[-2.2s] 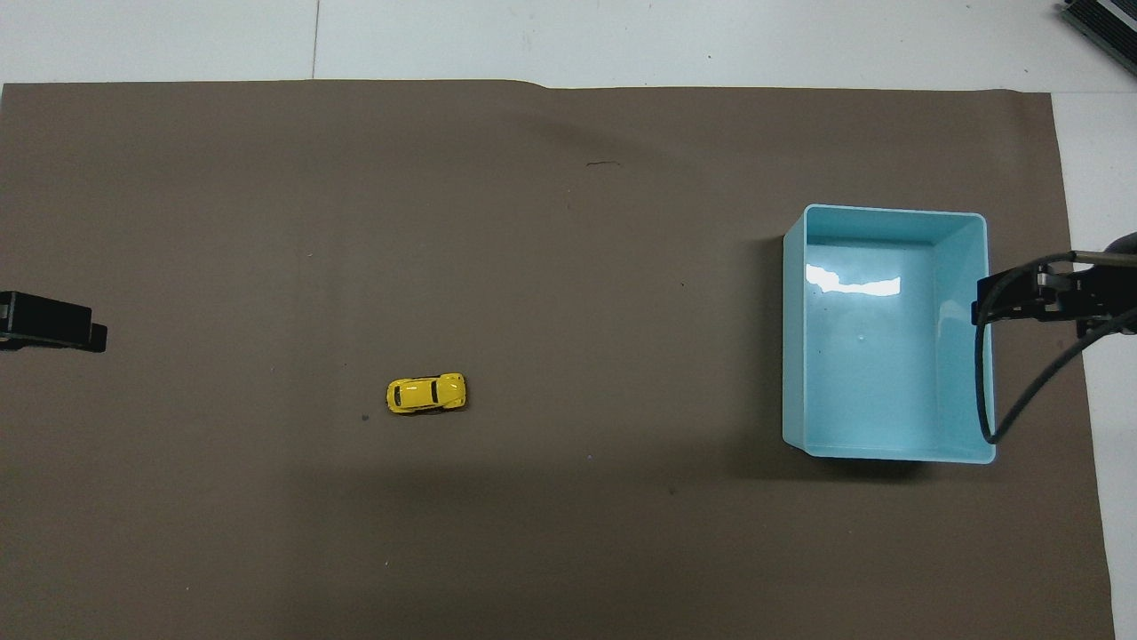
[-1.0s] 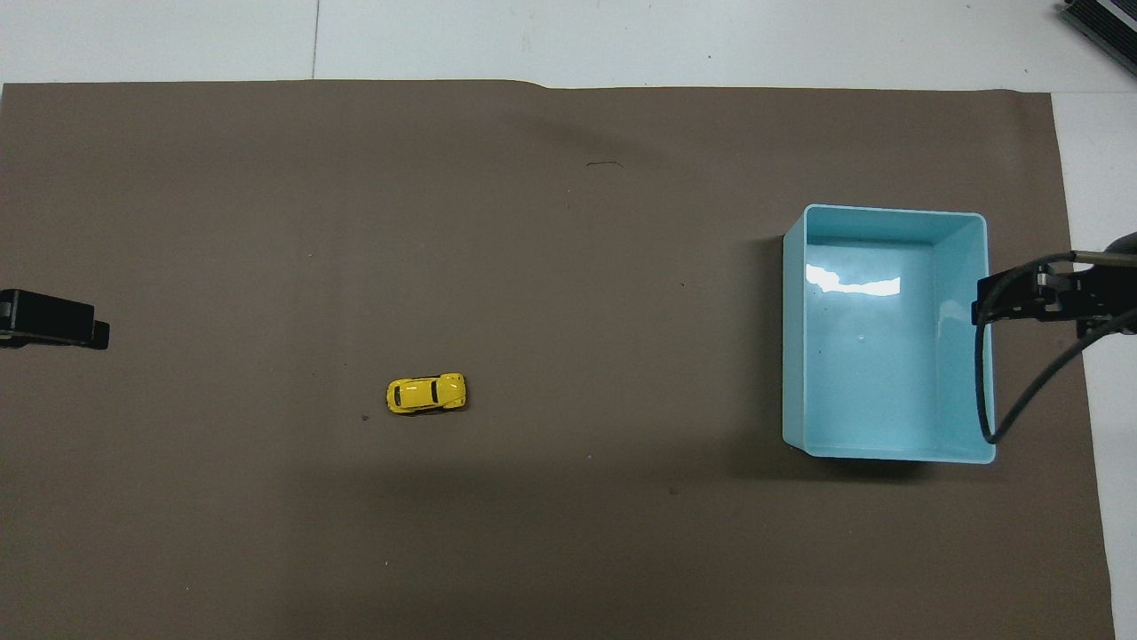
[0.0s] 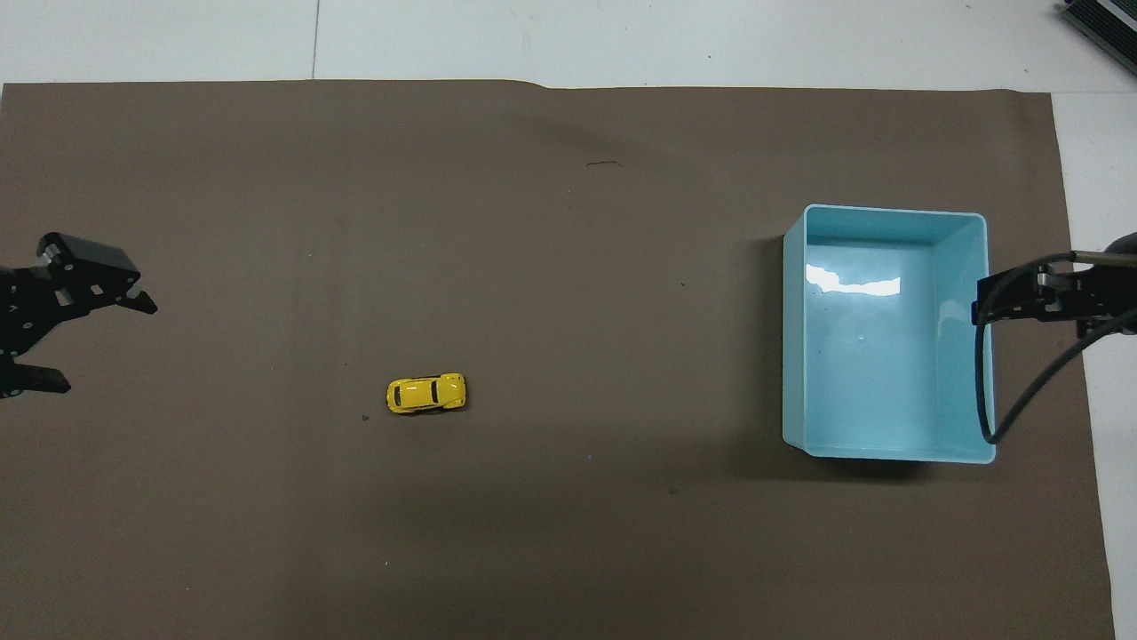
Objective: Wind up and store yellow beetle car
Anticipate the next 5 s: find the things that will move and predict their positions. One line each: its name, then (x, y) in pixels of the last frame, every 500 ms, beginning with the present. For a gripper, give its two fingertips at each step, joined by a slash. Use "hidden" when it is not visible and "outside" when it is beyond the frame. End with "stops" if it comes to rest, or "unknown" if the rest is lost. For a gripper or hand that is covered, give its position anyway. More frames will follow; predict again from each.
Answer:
yellow beetle toy car: (426, 393) (426, 393) (426, 393) (426, 393) (426, 393) (429, 393) (431, 393) (407, 394) (362, 395) (351, 393) (488, 358)
robot's left gripper: (161, 301)/(99, 390) (247, 299)/(253, 385) (322, 324)/(341, 397) (398, 353)/(420, 414) (414, 363)/(437, 422) (420, 375)/(435, 411) (421, 378)/(432, 405) (380, 380)/(389, 407) (336, 379)/(346, 405) (317, 362)/(336, 408) (306, 336)/(329, 394)

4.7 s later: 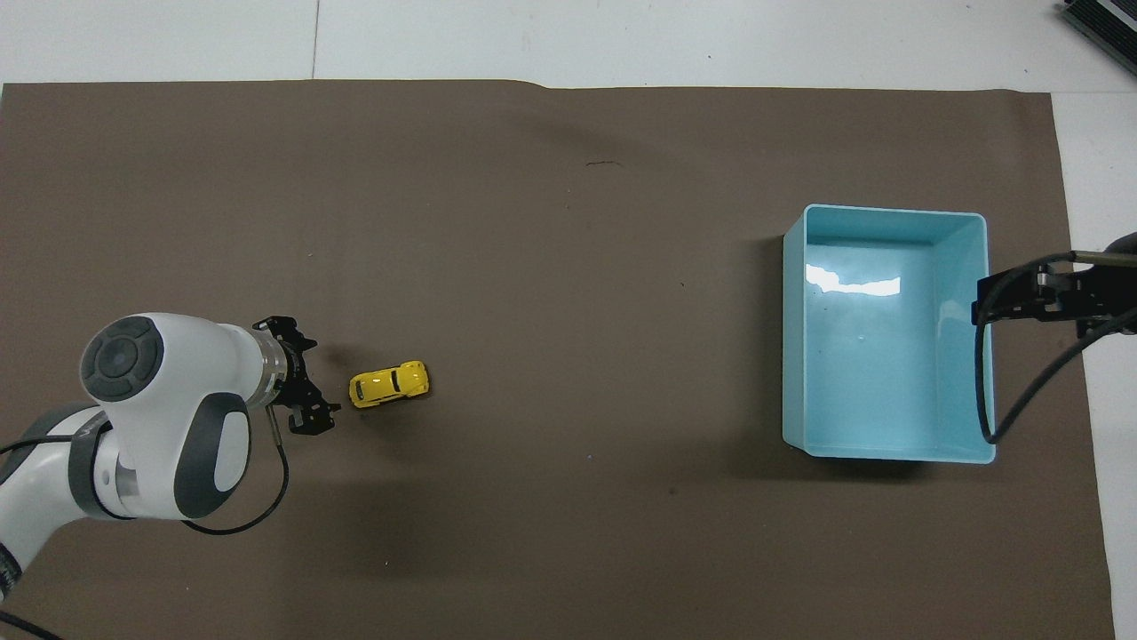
yellow beetle toy car: (389, 384) (585, 333) (693, 299) (734, 286) stops
robot's left gripper: (309, 347)/(332, 405) (303, 323)/(327, 383) (311, 276)/(334, 342) (295, 218)/(322, 295) (281, 193)/(292, 280) (206, 166)/(191, 263) (162, 168)/(117, 256) (155, 268)/(62, 297) (129, 323)/(27, 322) (145, 344)/(45, 341) (122, 336)/(17, 333)
robot's right gripper: (1078, 326)/(980, 314) (1078, 326)/(980, 314) (1078, 326)/(980, 314) (1078, 326)/(980, 314) (1084, 329)/(985, 316) (1037, 318)/(946, 310) (947, 295)/(863, 289) (868, 292)/(794, 264) (840, 307)/(787, 252) (791, 305)/(765, 240) (741, 307)/(731, 245)

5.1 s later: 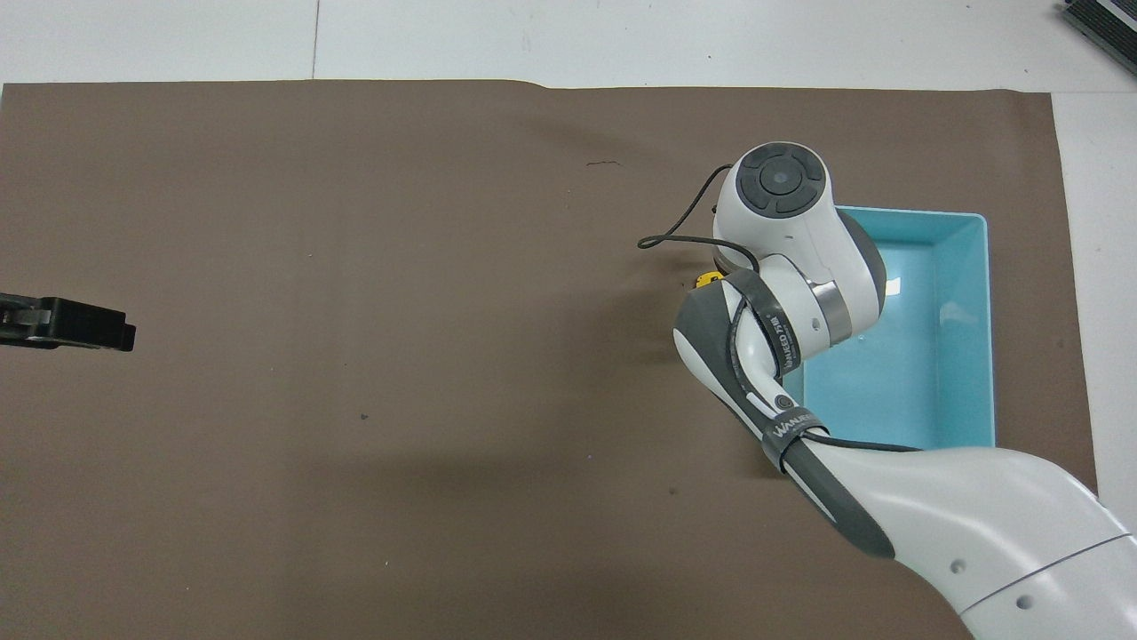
yellow beetle toy car: (734, 286) (734, 286) (735, 290) (720, 287) (728, 274) (754, 271) (816, 286) (857, 294) (923, 319) (915, 341) (897, 353)
robot's right gripper: (738, 306)/(731, 244) (736, 318)/(729, 259) (739, 308)/(733, 278) (724, 306)/(716, 274) (732, 285)/(721, 250) (764, 292)/(741, 257) (824, 303)/(787, 277) (908, 312)/(865, 297) (938, 329)/(897, 321) (915, 344)/(877, 340) (909, 354)/(874, 352)

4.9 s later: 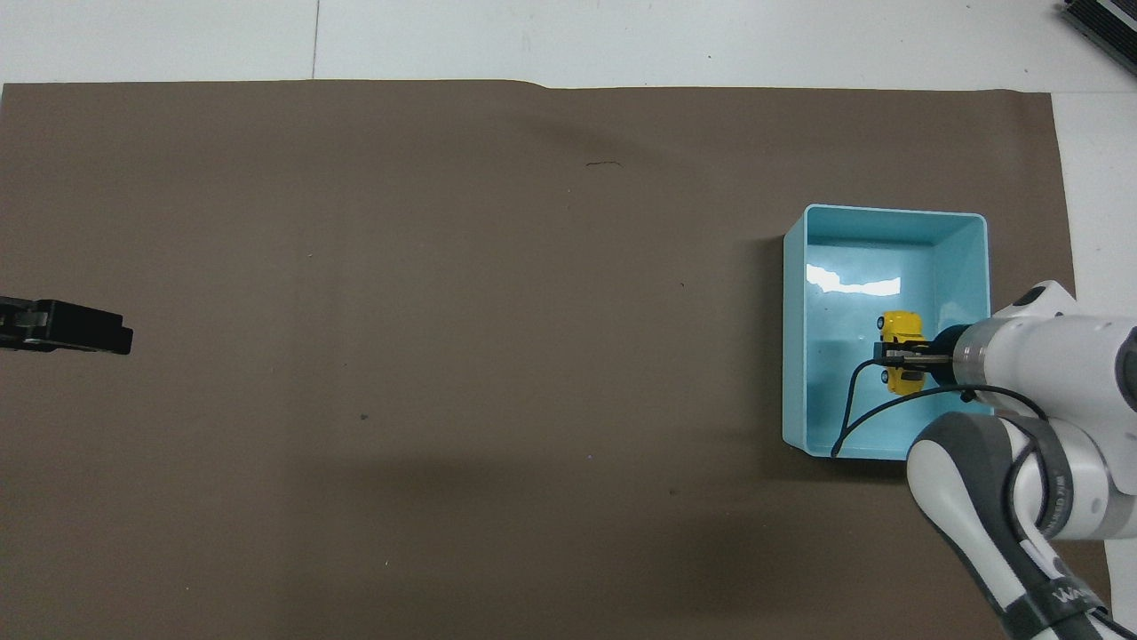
yellow beetle toy car: (902, 352) (877, 357) (864, 357) stops
robot's right gripper: (915, 353)/(879, 351) (889, 358)/(856, 357) (873, 356)/(841, 355) (885, 356)/(830, 354) (922, 336)/(857, 334) (972, 312)/(900, 303) (1023, 302)/(936, 290) (1098, 320)/(998, 306) (1124, 324)/(1020, 309) stops

